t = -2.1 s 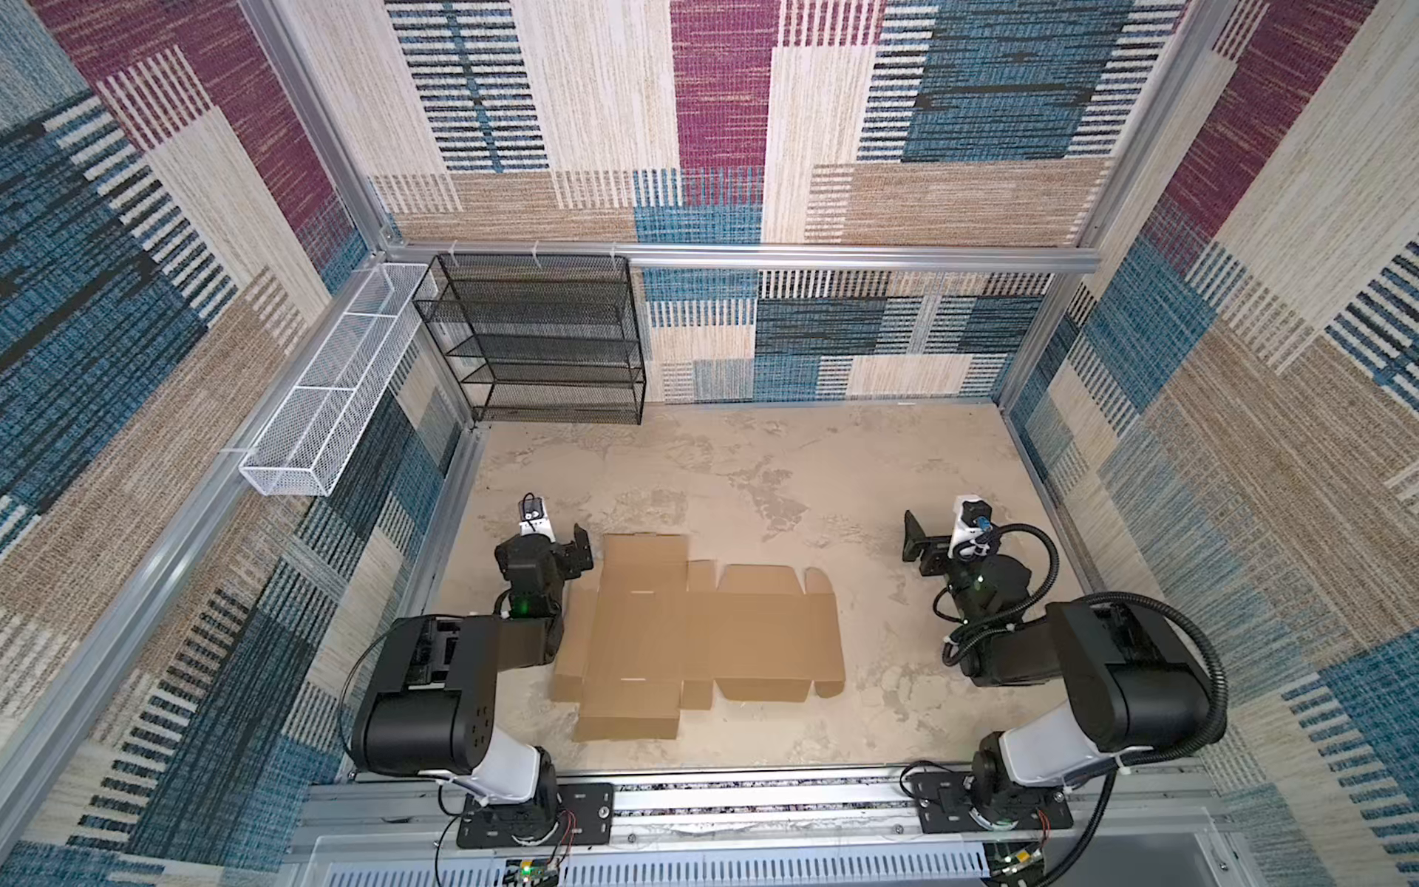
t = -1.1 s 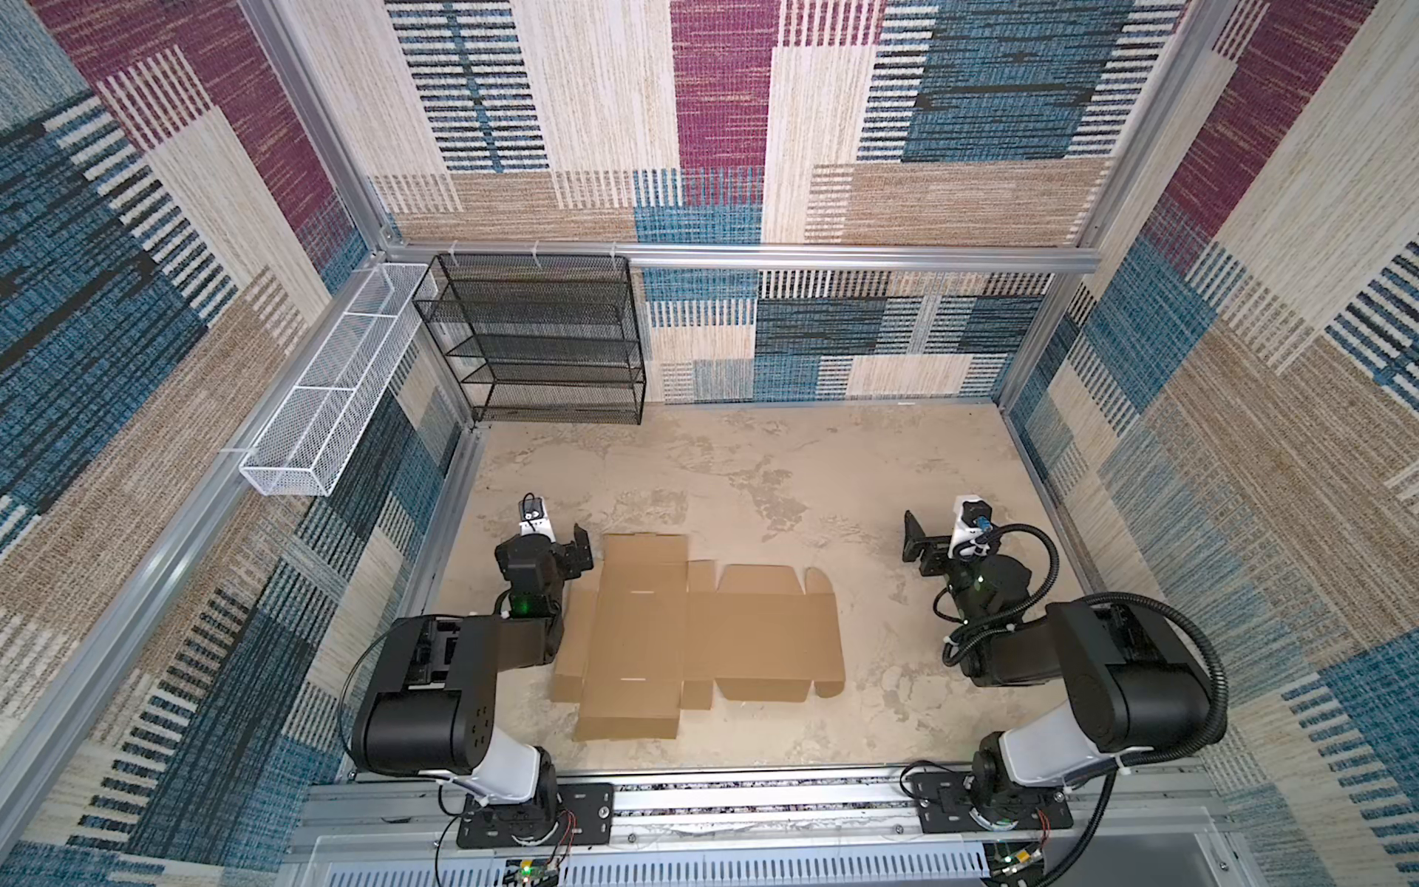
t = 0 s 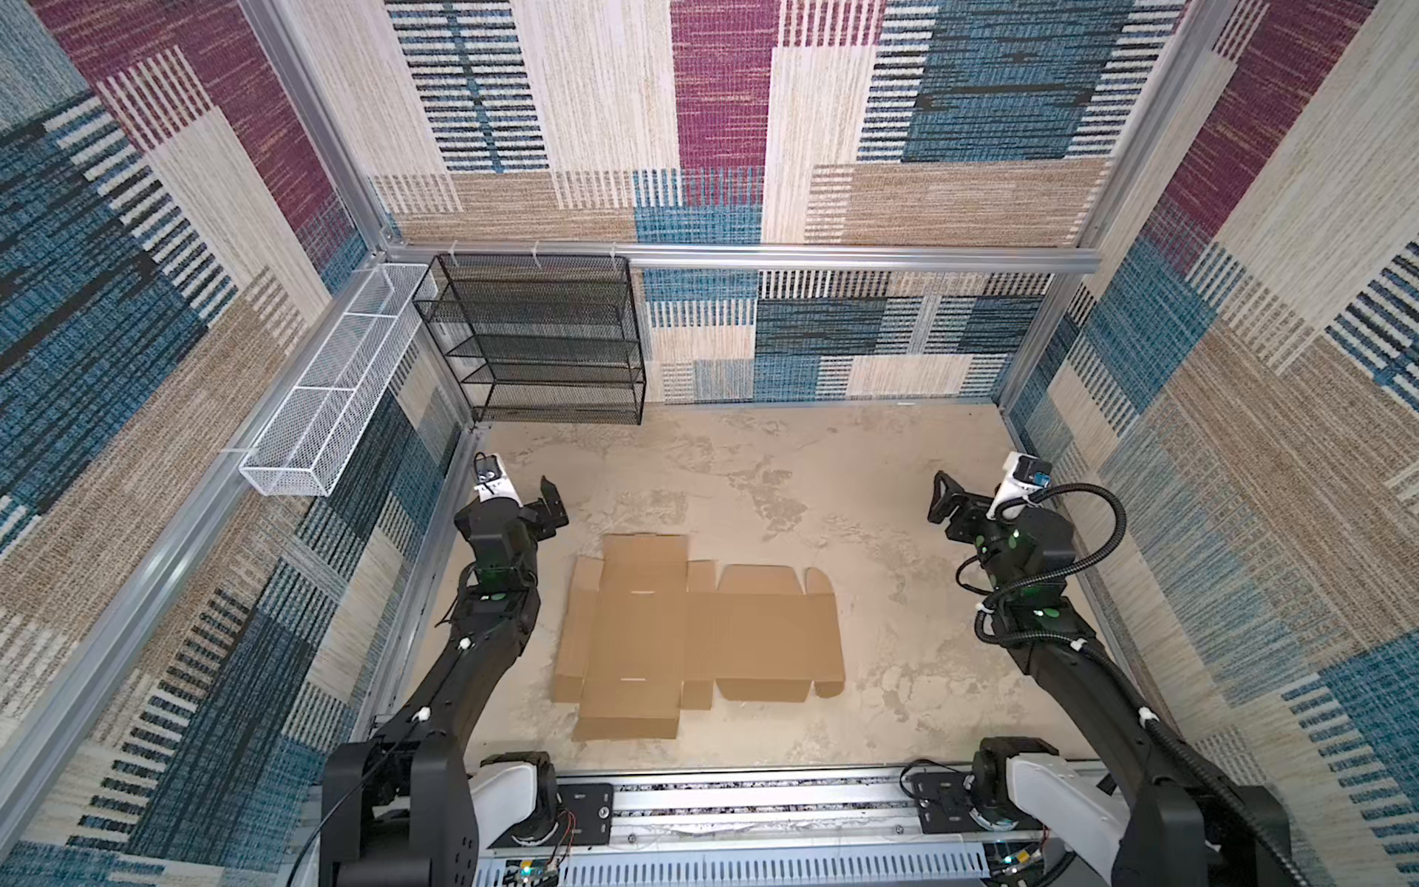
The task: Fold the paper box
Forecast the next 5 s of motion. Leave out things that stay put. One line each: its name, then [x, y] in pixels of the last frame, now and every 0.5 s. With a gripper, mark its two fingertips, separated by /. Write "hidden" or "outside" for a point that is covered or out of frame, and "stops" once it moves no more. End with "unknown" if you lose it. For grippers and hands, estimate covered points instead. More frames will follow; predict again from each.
brown cardboard box blank: [689, 634] [689, 634] [689, 634] [689, 634] [691, 630] [694, 623] [696, 616] [698, 605] stops
robot's left gripper: [484, 499]/[543, 481] [514, 526]/[566, 498] [569, 560]/[574, 558] [593, 590]/[594, 590] [601, 612]/[602, 611] [603, 620]/[604, 619] [613, 609]/[614, 609] [626, 636]/[627, 635] [667, 623]/[668, 622] [630, 601]/[631, 601] [617, 611]/[619, 610]
robot's right gripper: [939, 474]/[995, 487] [885, 507]/[925, 507] [843, 561]/[845, 561] [803, 617]/[805, 617] [800, 635]/[801, 635] [790, 637]/[791, 637] [786, 611]/[787, 611] [759, 540]/[761, 540] [730, 491]/[736, 491] [751, 512]/[758, 512] [762, 533]/[768, 532]

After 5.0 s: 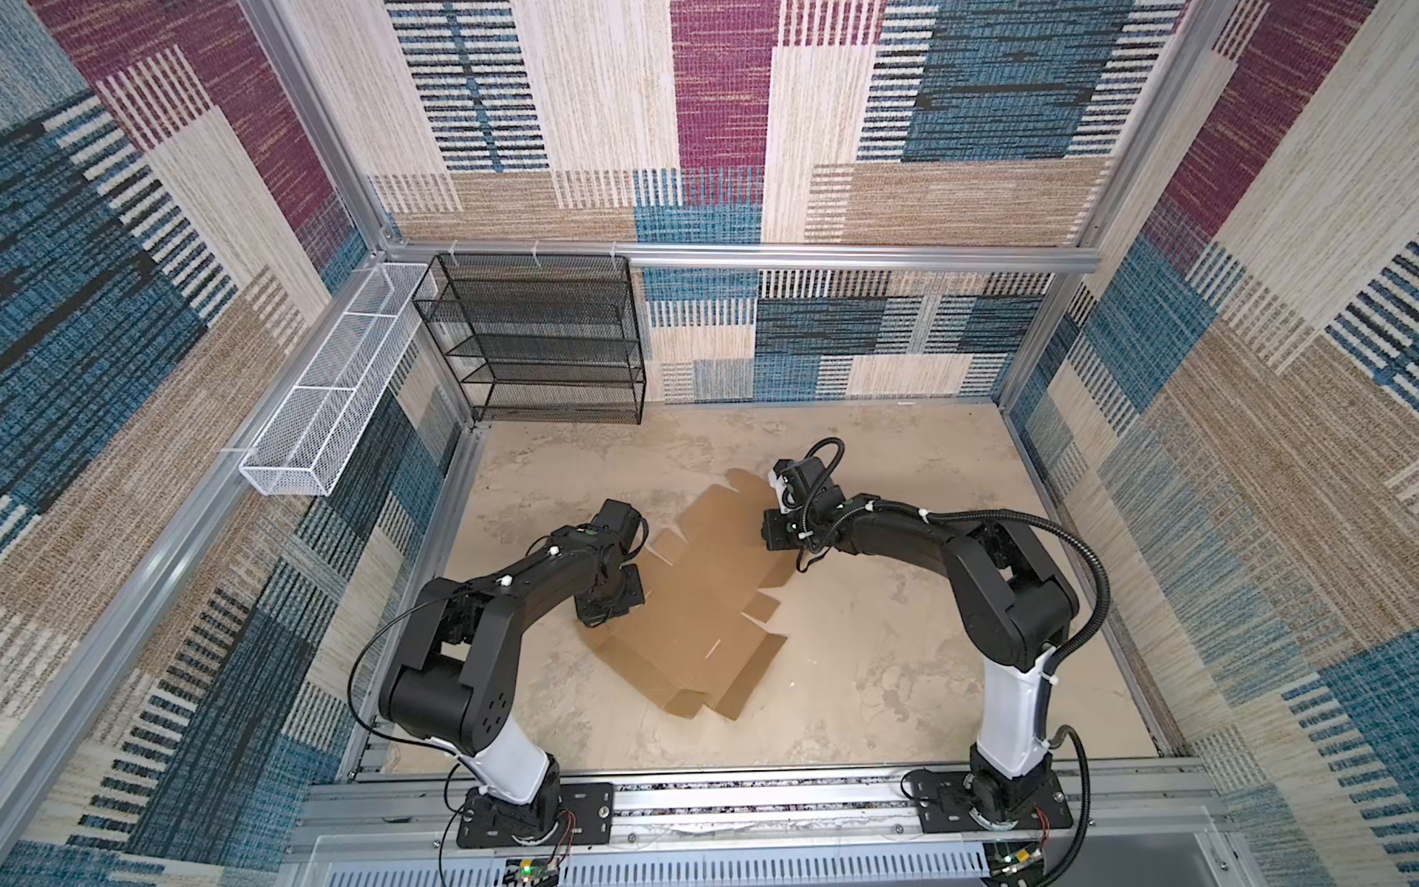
brown cardboard box blank: [701, 599] [723, 590] [741, 583] [745, 581] [745, 581] [744, 580] [738, 572] [727, 563] stops
robot's left gripper: [617, 611]/[619, 610] [627, 623]/[629, 623] [694, 645]/[695, 645] [693, 565]/[694, 565] [736, 500]/[738, 499] [722, 523]/[724, 523] [705, 528]/[706, 528] [684, 576]/[685, 575] [702, 584]/[704, 584] [651, 605]/[652, 605] [648, 638]/[649, 637]
robot's right gripper: [762, 532]/[768, 532] [750, 526]/[756, 525] [723, 510]/[728, 509] [744, 528]/[750, 527] [774, 619]/[780, 618] [761, 633]/[767, 633] [767, 617]/[773, 617] [776, 561]/[782, 561] [764, 517]/[771, 517] [783, 554]/[791, 553] [780, 555]/[788, 555]

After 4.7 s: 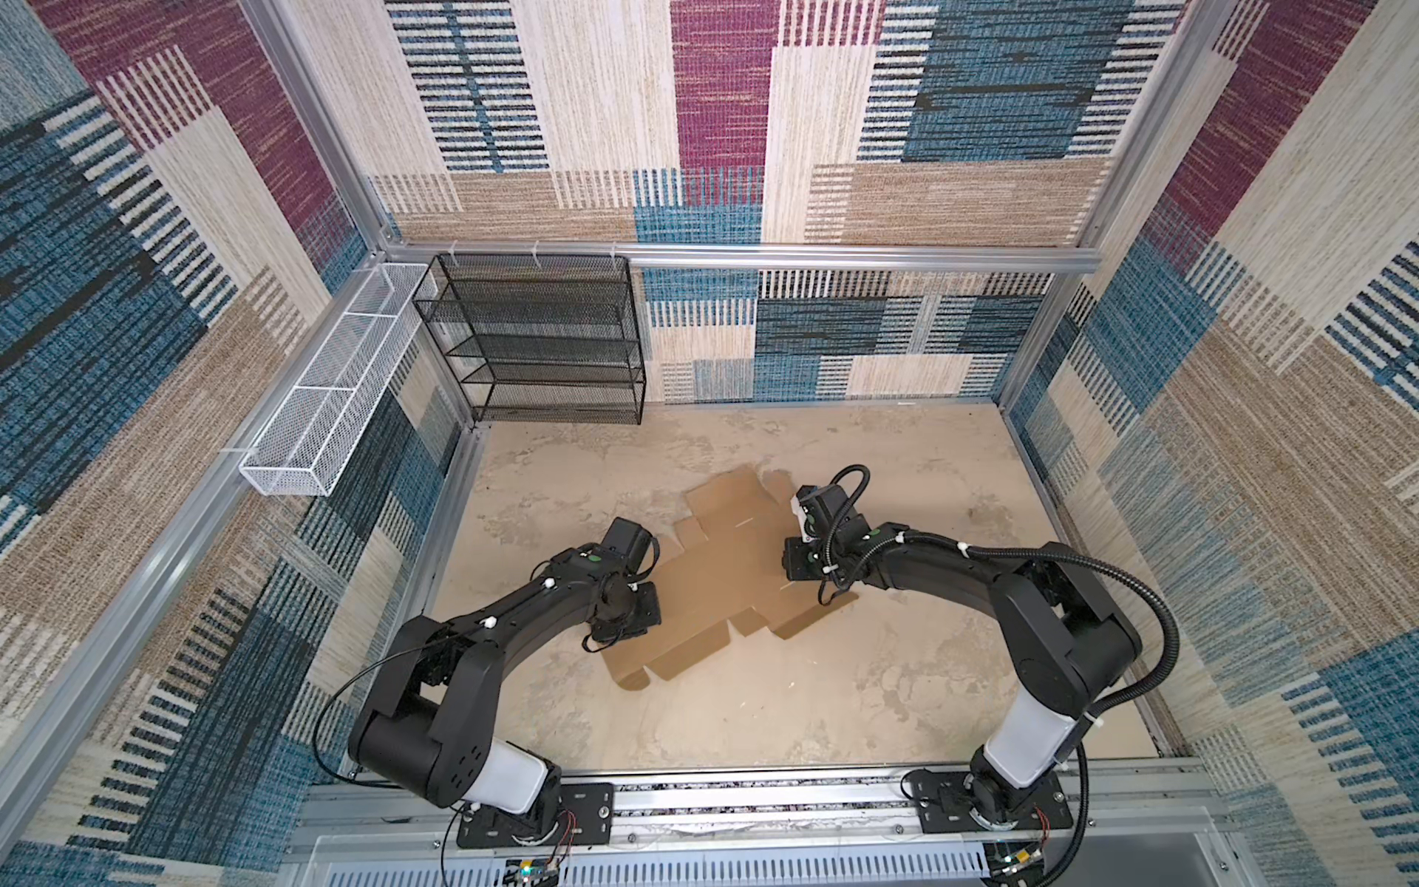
robot's left gripper: [643, 627]/[644, 627] [666, 644]/[667, 644] [739, 671]/[740, 671] [712, 623]/[713, 623] [680, 655]/[681, 655] [702, 675]/[703, 674] [694, 626]/[721, 621] [638, 543]/[689, 526] [637, 512]/[666, 500] [632, 515]/[663, 507] [652, 515]/[666, 510]
robot's right gripper: [784, 561]/[792, 561] [772, 540]/[779, 540] [749, 522]/[755, 522] [748, 518]/[757, 517] [748, 525]/[756, 525] [740, 529]/[749, 528] [738, 521]/[750, 520] stops

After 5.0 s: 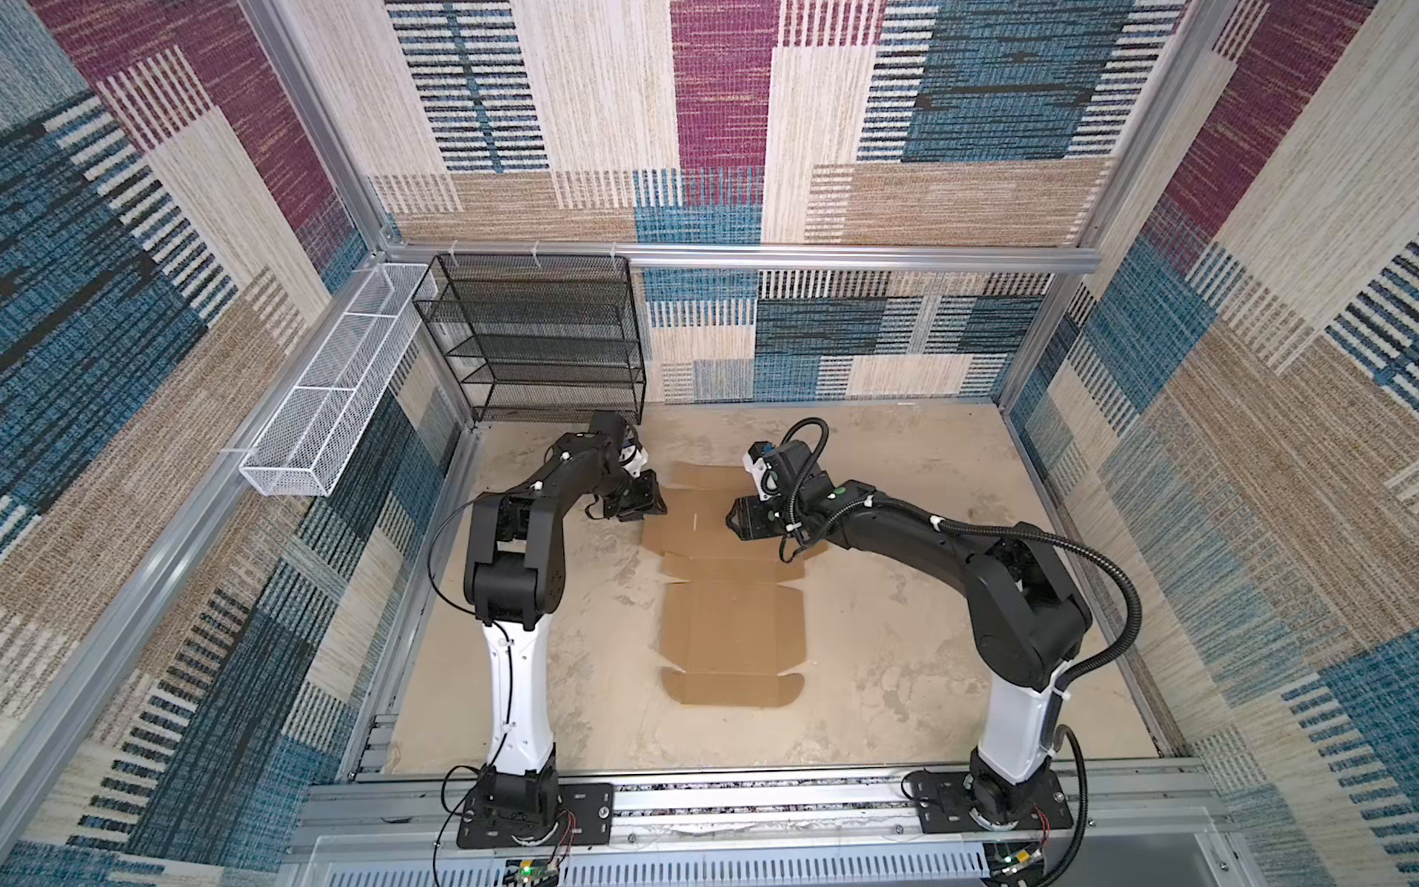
brown cardboard box blank: [732, 577] [735, 579] [738, 581] [745, 571] [750, 563] [759, 557] stops
robot's left gripper: [652, 515]/[667, 511] [661, 517]/[663, 516] [655, 530]/[657, 529] [656, 526]/[657, 525] [660, 526]/[662, 526] [674, 520]/[676, 520] stops
robot's right gripper: [727, 520]/[752, 517] [727, 518]/[754, 515] [721, 485]/[752, 502] [717, 449]/[732, 483] [727, 441]/[739, 477] [740, 429]/[750, 466] [750, 424]/[759, 461] [750, 433]/[758, 462] [752, 439]/[757, 456] stops

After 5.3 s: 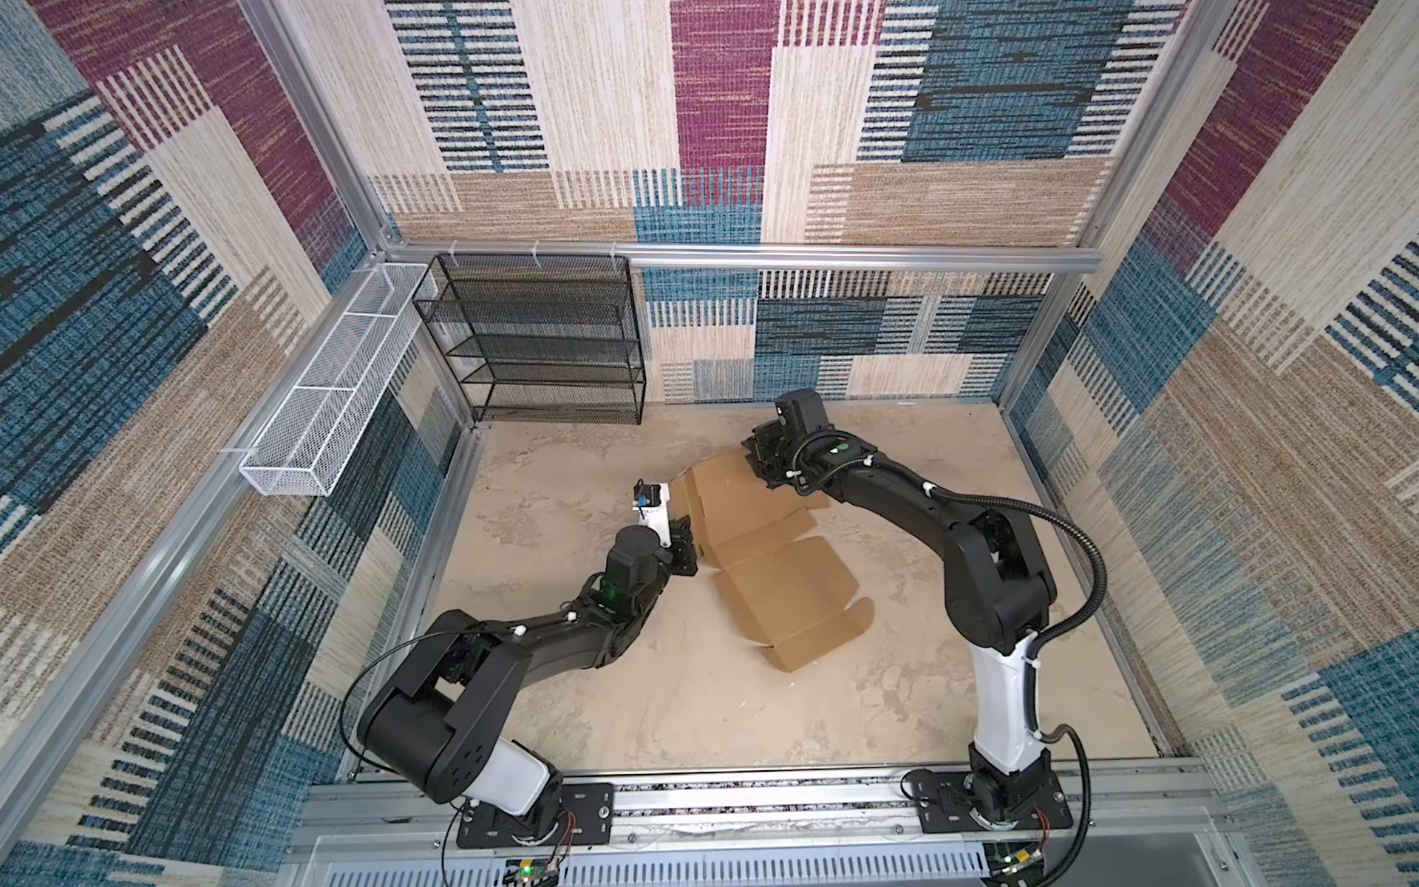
robot's left gripper: [687, 519]/[689, 520] [694, 520]/[696, 520] [681, 523]/[683, 524] [660, 529]/[681, 528] [641, 520]/[666, 517] [624, 554]/[647, 549] [642, 547]/[664, 542] [656, 547]/[676, 544] [664, 549]/[684, 546] [674, 566]/[694, 566] [695, 566]/[714, 569]
robot's right gripper: [744, 442]/[748, 455] [741, 441]/[744, 452] [744, 449]/[745, 451] [746, 449]/[747, 450] [747, 451]/[748, 453] [747, 449]/[747, 450] [739, 457]/[739, 458] [734, 461]/[735, 463] [740, 479]/[740, 480] [738, 473]/[738, 474] [733, 469]/[734, 471]

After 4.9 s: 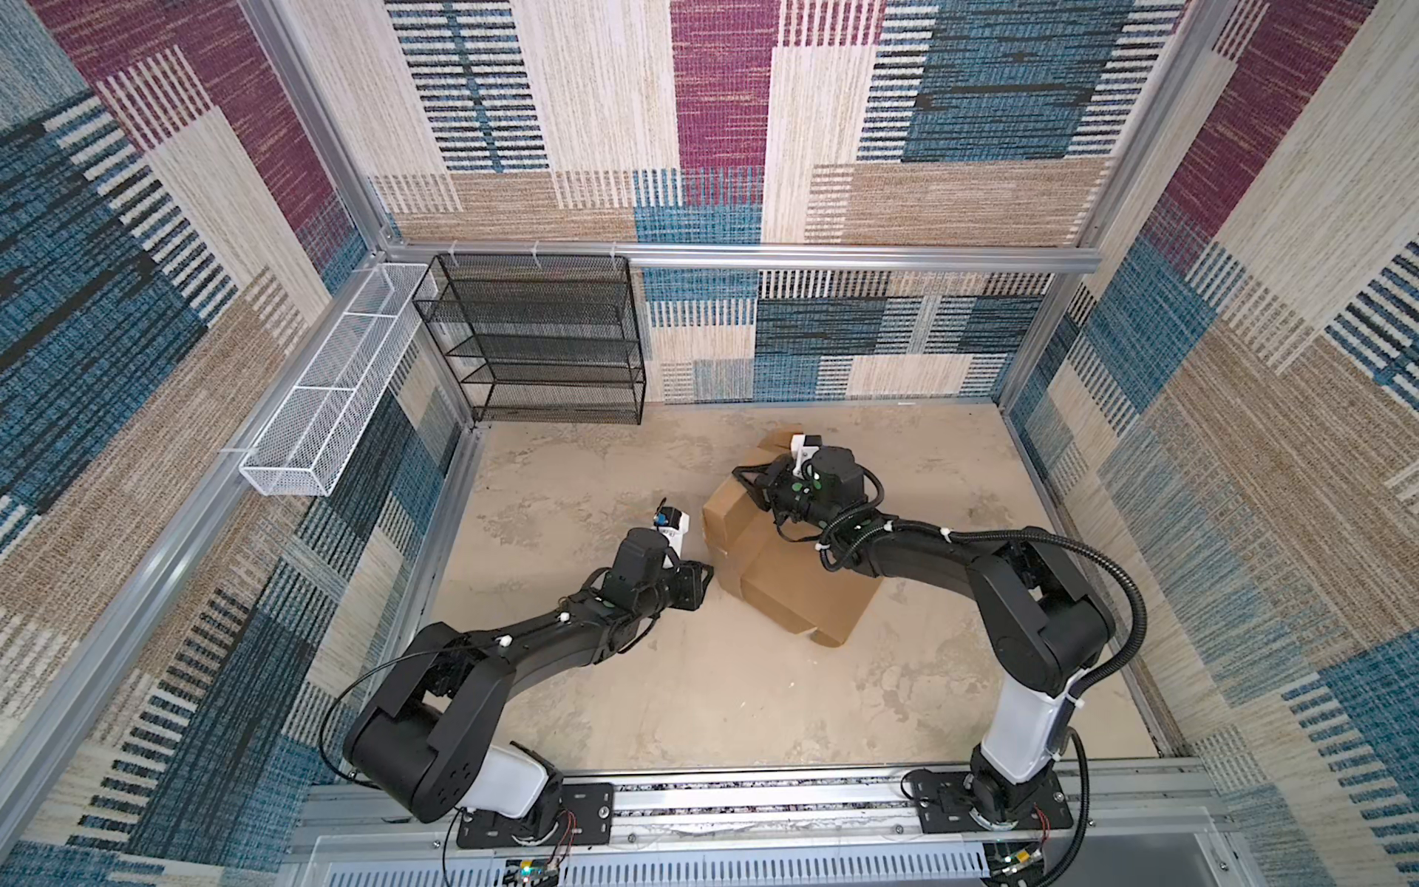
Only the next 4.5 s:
brown cardboard box blank: [794, 543] [796, 543] [798, 551] [800, 556] [800, 552] [800, 552] [800, 557] [798, 565] [780, 585] [767, 594]
robot's left gripper: [692, 568]/[712, 571] [707, 562]/[727, 565] [714, 567]/[735, 570] [715, 578]/[737, 580] [725, 568]/[748, 569] [721, 565]/[741, 565] [724, 562]/[729, 562] [722, 557]/[724, 557] [702, 556]/[705, 556] [702, 560]/[705, 561]
robot's right gripper: [735, 470]/[735, 472] [731, 474]/[732, 475] [734, 485]/[735, 487] [738, 490]/[738, 491] [741, 491]/[741, 492] [743, 493]/[744, 494] [743, 489]/[744, 490] [738, 493]/[741, 506] [764, 493]/[774, 516] [775, 472]/[781, 476]

